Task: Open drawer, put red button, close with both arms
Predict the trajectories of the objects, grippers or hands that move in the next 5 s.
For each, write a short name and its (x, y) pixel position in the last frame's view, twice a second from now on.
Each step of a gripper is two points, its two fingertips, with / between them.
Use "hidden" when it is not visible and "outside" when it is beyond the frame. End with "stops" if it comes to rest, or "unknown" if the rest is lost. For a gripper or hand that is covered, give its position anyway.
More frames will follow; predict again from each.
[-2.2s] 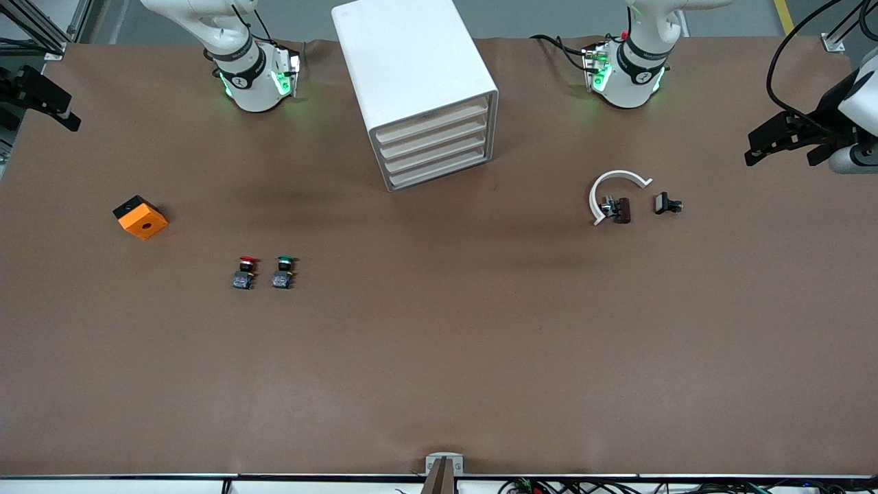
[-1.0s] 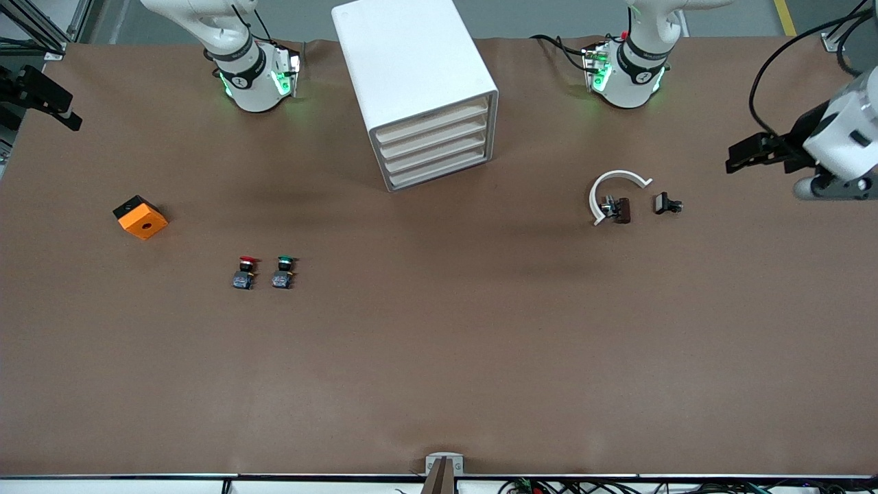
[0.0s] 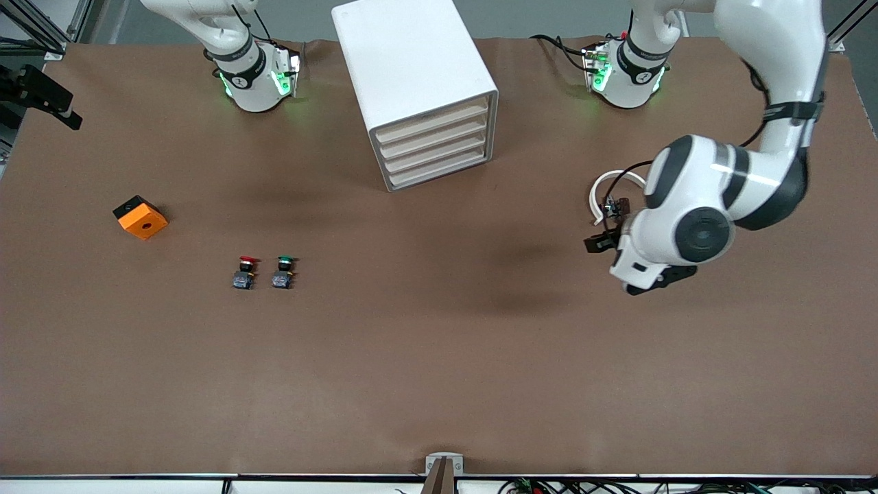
white drawer: (418, 96) (418, 96) (418, 96) (418, 96) (418, 96) (418, 96) (419, 97) (420, 101) (422, 106) (426, 117) (434, 136)
robot's left gripper: (594, 239)/(635, 224) (553, 237)/(582, 208) (509, 201)/(529, 169) (487, 190)/(494, 158) (473, 168)/(476, 140) (472, 138)/(476, 114) (467, 128)/(469, 116) (466, 127)/(466, 123) (467, 132)/(467, 128) (475, 151)/(475, 146) (483, 172)/(484, 167)
robot's right gripper: (21, 124)/(78, 125) (20, 125)/(78, 126) (30, 137)/(86, 138) (53, 169)/(106, 169) (70, 196)/(121, 197) (134, 232)/(177, 234) (184, 246)/(222, 250) (211, 269)/(246, 273) (223, 273)/(256, 279) (224, 274)/(257, 280) (236, 277)/(250, 280)

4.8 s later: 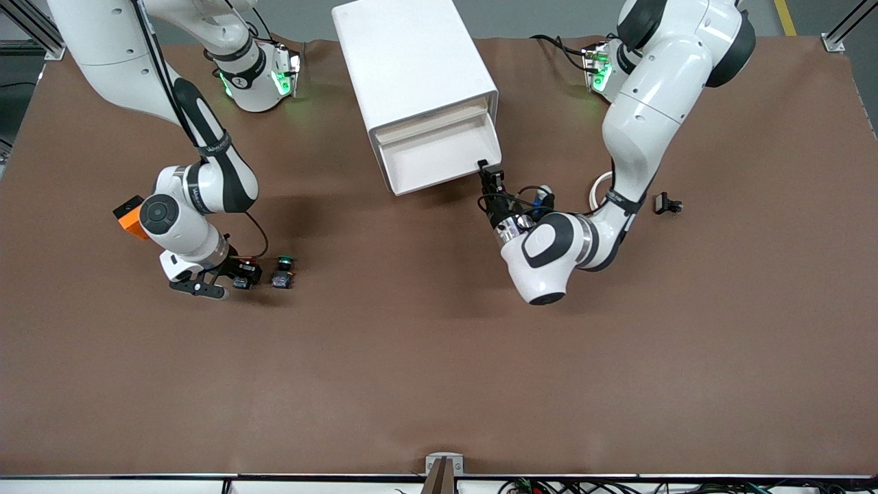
red push button: (244, 273) (241, 275) (218, 253) (275, 208) (363, 168) (424, 162) (443, 167) stops
white drawer: (431, 130) (438, 144) (440, 152) stops
robot's left gripper: (480, 164)/(480, 160) (487, 177)/(487, 172) (492, 185)/(492, 180) (491, 189)/(492, 177) (493, 200)/(495, 174) (498, 209)/(504, 178) (512, 215)/(530, 181) (515, 236)/(543, 204) (496, 256)/(528, 228) (481, 264)/(515, 239) (460, 258)/(496, 239)
robot's right gripper: (232, 276)/(253, 280) (234, 279)/(248, 282) (210, 256)/(226, 261) (270, 209)/(285, 218) (356, 168)/(370, 179) (419, 163)/(431, 174) (437, 169)/(448, 180) (440, 164)/(453, 176) (433, 155)/(462, 179) (361, 179)/(398, 203) (233, 204)/(278, 222)

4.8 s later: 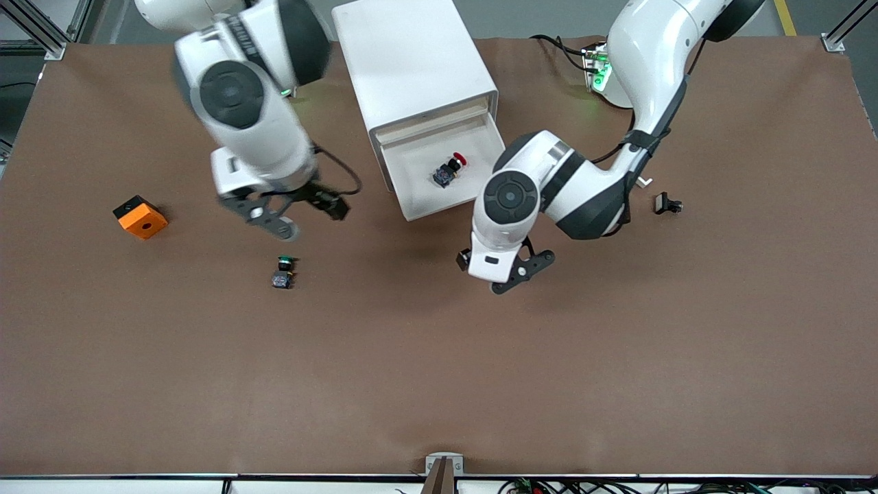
white drawer: (440, 152) (440, 152) (440, 152) (438, 147) (433, 134) (427, 119) (421, 104) (418, 97) stops
robot's left gripper: (471, 261)/(506, 239) (446, 253)/(483, 237) (432, 228)/(468, 217) (429, 211)/(466, 202) (423, 197)/(459, 187) (416, 181)/(451, 170) (407, 167)/(442, 156) (403, 157)/(437, 145) (403, 158)/(437, 145) (406, 163)/(440, 149) (445, 175)/(483, 157)
robot's right gripper: (289, 193)/(330, 215) (159, 213)/(207, 223) (76, 195)/(126, 198) (35, 174)/(89, 176) (25, 172)/(80, 174) (5, 169)/(62, 172) (3, 168)/(60, 172) outside/(40, 143) outside/(46, 140) stops

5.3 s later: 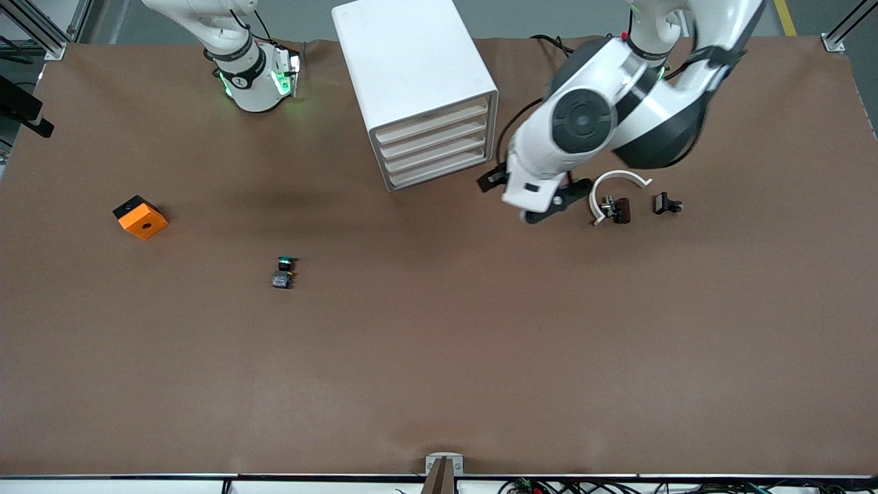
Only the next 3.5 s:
robot's left gripper: (490, 182)/(529, 160) (561, 176)/(605, 156) (634, 156)/(684, 143) (715, 135)/(766, 132) (719, 142)/(769, 138) (736, 145)/(789, 141) (741, 160)/(796, 156) (740, 157)/(796, 154)

